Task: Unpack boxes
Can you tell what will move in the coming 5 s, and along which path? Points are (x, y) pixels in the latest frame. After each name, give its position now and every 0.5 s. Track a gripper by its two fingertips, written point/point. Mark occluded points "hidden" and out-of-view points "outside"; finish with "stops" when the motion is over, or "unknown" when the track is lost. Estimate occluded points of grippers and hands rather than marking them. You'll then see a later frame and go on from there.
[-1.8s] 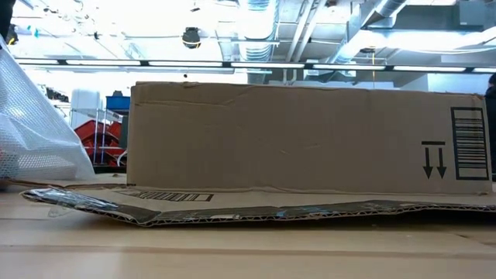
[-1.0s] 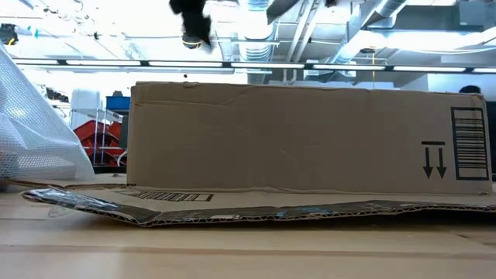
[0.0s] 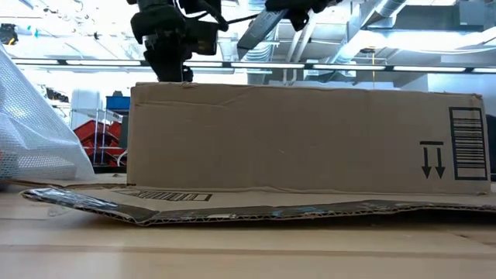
gray utility knife: (267, 22) (261, 21) (236, 54) (227, 66) (228, 72) (236, 76) (246, 80) (261, 78) (258, 75) (255, 80) (274, 86)
right gripper: (266, 9)/(275, 13) (260, 10)/(270, 14) (229, 46)/(239, 50) (219, 58)/(230, 62) (217, 66)/(227, 70) (224, 73)/(234, 76) (233, 79)/(243, 81) (251, 74)/(261, 76) (248, 69)/(259, 71) (244, 74)/(255, 76) (266, 83)/(276, 84)

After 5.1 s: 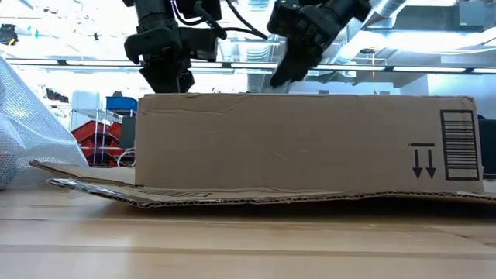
brown cardboard box: (301, 150) (301, 150) (303, 149) (308, 136) (299, 147) (296, 151) (297, 151) stops
gray utility knife: (279, 87) (329, 83) (384, 74) (403, 44) (384, 24) (396, 26) (409, 35) (420, 44) (423, 67) (394, 143) (435, 174)
left gripper: (176, 112)/(183, 111) (176, 112)/(183, 111) (177, 112)/(184, 110) (173, 110)/(180, 108) (192, 88)/(196, 87) (213, 75)/(218, 74) (224, 70)/(229, 69) (233, 66)/(238, 65) (237, 63)/(243, 61) (226, 64)/(231, 63) (221, 62)/(226, 61)
right gripper: (271, 84)/(281, 85) (322, 83)/(319, 79) (378, 75)/(372, 73) (394, 47)/(400, 46) (379, 18)/(390, 22) (389, 13)/(402, 19) (398, 16)/(413, 22) (405, 19)/(423, 26) (402, 34)/(422, 42) (357, 98)/(380, 106) (424, 123)/(402, 131)

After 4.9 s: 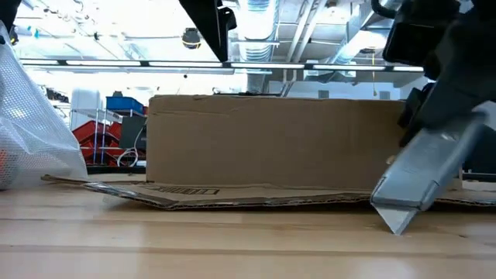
gray utility knife: (429, 165) (461, 208) (453, 208) (469, 224) (436, 222) (392, 99) (365, 15) (363, 0) (364, 0) (366, 0) hidden
left gripper: (222, 63)/(227, 61) (218, 60)/(224, 58) (200, 43)/(206, 41) (198, 40)/(204, 38) (217, 33)/(224, 31) outside outside outside outside outside outside
right gripper: (422, 126)/(403, 145) (432, 111)/(397, 74) (473, 132)/(445, 116) (471, 157)/(448, 139) (471, 170)/(435, 137) (441, 84)/(424, 97) (412, 20)/(411, 64) (395, 0)/(401, 50) (396, 0)/(401, 49) (398, 0)/(401, 48) (411, 0)/(415, 16)

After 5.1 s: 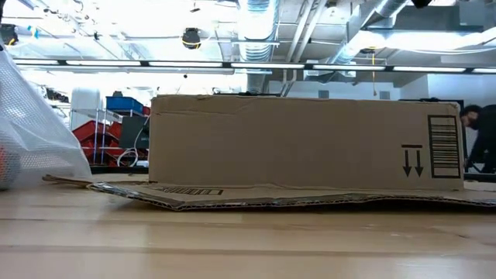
brown cardboard box: (301, 153) (301, 153) (301, 153) (301, 153) (301, 153) (301, 153) (301, 153) (278, 146) (263, 148) (249, 150) (234, 151)
gray utility knife: hidden hidden hidden hidden hidden hidden (359, 5) (372, 37) (385, 53) (398, 70) (411, 86)
white mesh bag: (30, 133) (30, 133) (30, 133) (30, 133) (30, 133) (30, 133) (30, 133) (27, 131) (19, 135) (11, 139) (2, 143)
left gripper: outside outside outside outside outside outside (266, 27)/(283, 9) (229, 115)/(237, 108) (216, 115)/(225, 107) (203, 114)/(212, 107) (190, 114)/(200, 107)
right gripper: (415, 0)/(419, 8) outside outside outside outside outside (372, 0)/(383, 2) (387, 23)/(395, 32) (396, 41)/(405, 49) (404, 58)/(414, 66) (413, 76)/(423, 84)

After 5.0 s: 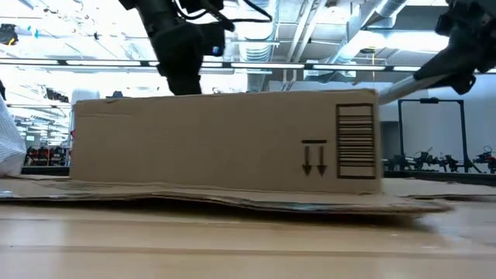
brown cardboard box: (234, 151) (237, 150) (240, 148) (232, 152) (228, 151) (213, 148) (196, 151) (184, 150) (181, 146) stops
gray utility knife: (411, 86) (412, 87) (413, 88) (407, 96) (400, 99) (384, 95) (378, 99) (374, 104) (378, 115) (386, 114) (410, 113)
left gripper: (190, 114)/(200, 107) (200, 114)/(211, 107) (210, 113)/(222, 106) (199, 111)/(210, 104) (199, 111)/(210, 104) (226, 73)/(208, 101) (239, 62)/(230, 86) (249, 69)/(243, 82) (258, 95)/(244, 94) (263, 97)/(244, 97) (270, 105)/(250, 105)
right gripper: (413, 76)/(423, 84) (407, 79)/(418, 87) (402, 82)/(413, 91) (405, 91)/(418, 99) (396, 95)/(408, 102) (384, 91)/(396, 96) (381, 94)/(395, 99) (375, 99)/(392, 105) (371, 112)/(388, 115) (374, 114)/(390, 115) (408, 115)/(409, 101)

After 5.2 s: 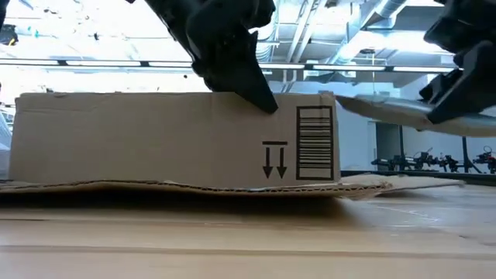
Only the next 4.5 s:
brown cardboard box: (183, 144) (193, 150) (192, 151) (184, 146) (176, 143) (178, 147) (184, 151) stops
gray utility knife: (425, 115) (405, 128) (403, 131) (397, 124) (393, 109) (439, 105) (445, 150) (457, 194) (474, 198) (474, 198)
left gripper: (274, 112)/(255, 111) (275, 94)/(258, 94) (277, 79)/(266, 83) (280, 70)/(271, 79) (281, 78)/(267, 86) (281, 104)/(265, 104) (295, 76)/(288, 86) (307, 41)/(298, 57) (232, 57)/(227, 68) (167, 60)/(190, 47)
right gripper: (429, 119)/(421, 94) (396, 133)/(405, 119) (397, 138)/(405, 121) (394, 130)/(400, 113) (387, 114)/(394, 98) (470, 106)/(421, 86) (476, 154)/(457, 139) (494, 182)/(484, 170) (350, 93)/(346, 80) (284, 95)/(307, 102)

